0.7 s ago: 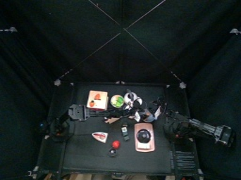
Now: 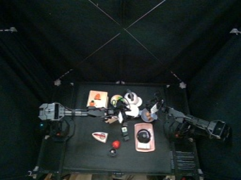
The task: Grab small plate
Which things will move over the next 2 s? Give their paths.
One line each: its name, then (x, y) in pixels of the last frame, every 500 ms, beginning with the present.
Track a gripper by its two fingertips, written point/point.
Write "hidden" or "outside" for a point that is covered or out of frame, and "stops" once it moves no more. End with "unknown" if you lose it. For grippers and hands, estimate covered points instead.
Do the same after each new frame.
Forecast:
left gripper: (131, 110)/(132, 118) (116, 112)/(115, 121) (104, 113)/(102, 122) (101, 113)/(100, 123) (101, 113)/(100, 123)
right gripper: (147, 111)/(145, 106) (143, 107)/(143, 101) (141, 105)/(141, 99) (139, 104)/(140, 98) (139, 104)/(140, 98)

